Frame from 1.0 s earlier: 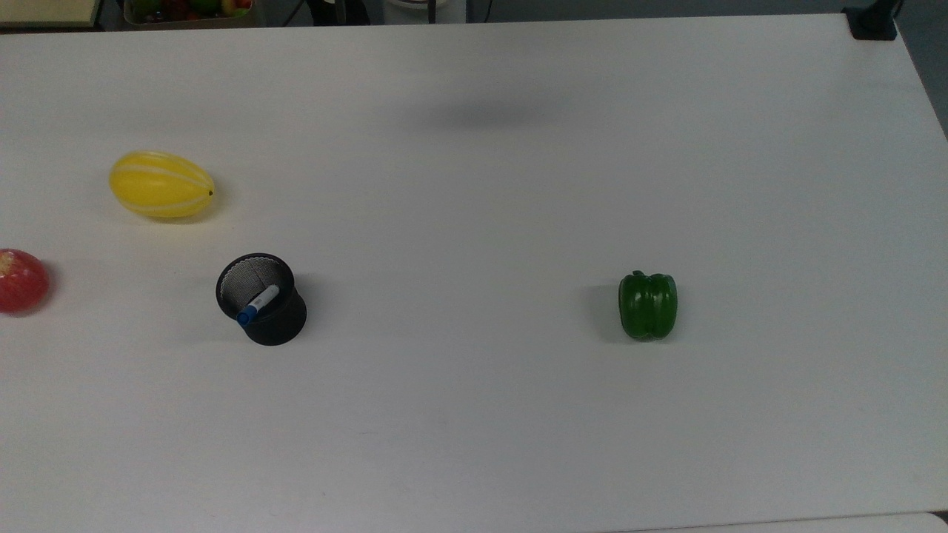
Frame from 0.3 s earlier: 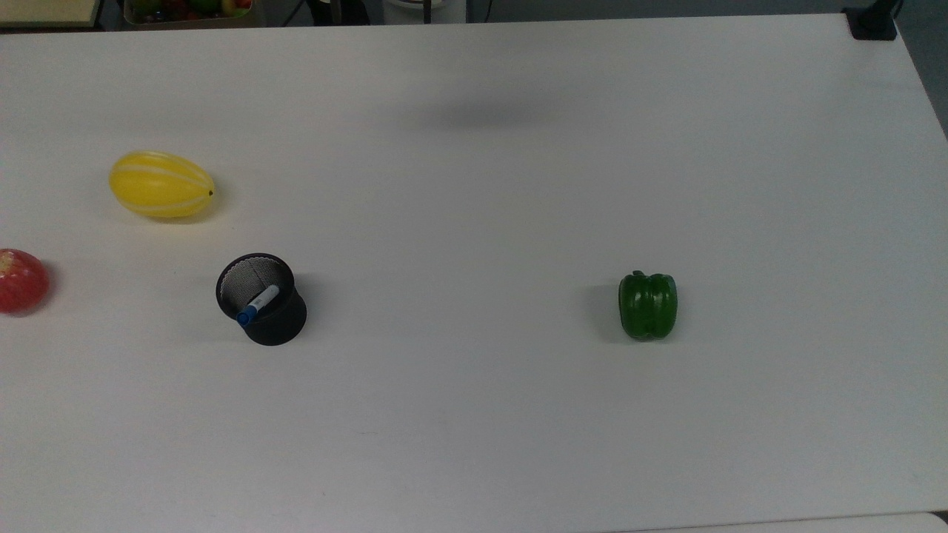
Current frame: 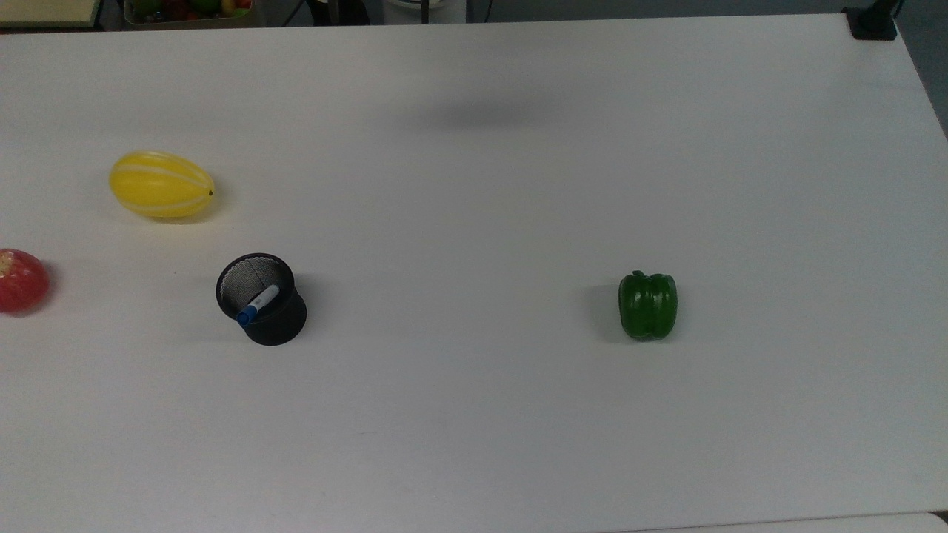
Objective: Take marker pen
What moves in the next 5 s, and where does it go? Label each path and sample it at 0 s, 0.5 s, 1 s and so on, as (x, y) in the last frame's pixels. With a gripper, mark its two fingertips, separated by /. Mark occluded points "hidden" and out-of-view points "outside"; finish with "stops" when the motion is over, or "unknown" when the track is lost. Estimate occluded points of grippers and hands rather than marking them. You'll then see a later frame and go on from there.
gripper: (338, 16)/(420, 16) (335, 17)/(417, 18) (305, 30)/(387, 29) (256, 99)/(338, 103) (221, 187)/(302, 195) (203, 247)/(282, 257) (197, 289)/(275, 303) (205, 310)/(273, 322) (225, 326)/(261, 332) (235, 329)/(250, 332) (234, 330)/(249, 333)

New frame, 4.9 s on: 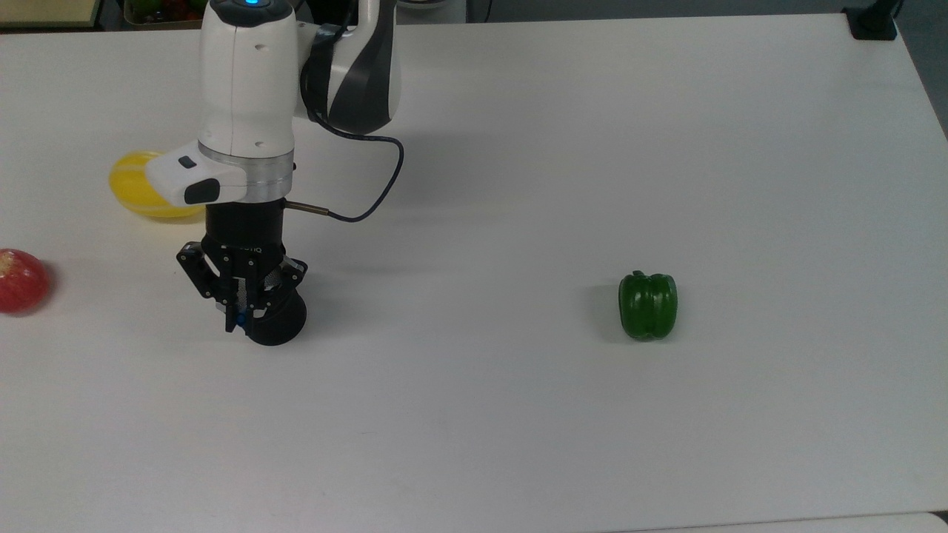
blue-capped white marker pen: (256, 305) (249, 302) (232, 284) (248, 267) (283, 242) (355, 198) (414, 160) (440, 155) (449, 176) (443, 198) (424, 204)
gripper: (235, 330)/(249, 332) (226, 328)/(241, 331) (199, 303)/(216, 307) (191, 283)/(208, 286) (257, 262)/(274, 265) (340, 215)/(356, 216) (410, 176)/(424, 176) (437, 169)/(450, 169) (444, 198)/(456, 197) (450, 217)/(465, 215) (426, 214)/(489, 210)

